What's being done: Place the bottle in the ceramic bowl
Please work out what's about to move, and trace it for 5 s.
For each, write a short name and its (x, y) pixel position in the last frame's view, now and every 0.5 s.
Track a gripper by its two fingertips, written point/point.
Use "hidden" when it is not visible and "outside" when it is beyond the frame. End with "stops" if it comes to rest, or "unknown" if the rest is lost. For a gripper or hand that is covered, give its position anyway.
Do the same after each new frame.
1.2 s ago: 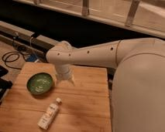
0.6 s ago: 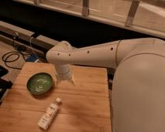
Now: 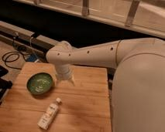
white labeled plastic bottle: (49, 115) (49, 115) (49, 115) (49, 115) (49, 115) (49, 115) (49, 115) (47, 116) (46, 117) (45, 112) (40, 103)
robot's right gripper: (58, 86)/(74, 85) (58, 86)/(74, 85) (58, 86)/(74, 85) (58, 85)/(74, 83) (49, 93)/(65, 90) (50, 93)/(66, 90) (44, 102)/(60, 98) (43, 113)/(58, 109) (45, 113)/(53, 110) (49, 108)/(50, 108) (42, 96)/(43, 96)

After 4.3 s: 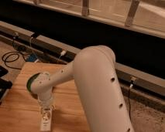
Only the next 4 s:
white labeled plastic bottle: (46, 116) (42, 107) (38, 98) (38, 93) (41, 89) (39, 79) (39, 75) stops
robot's right gripper: (48, 111)/(49, 110) (46, 103)/(47, 102) (36, 89)/(37, 89) (37, 91)/(39, 90) (42, 83)/(43, 83) (39, 72)/(41, 72) (37, 72)/(42, 70) (32, 73)/(47, 68) (31, 73)/(48, 68)

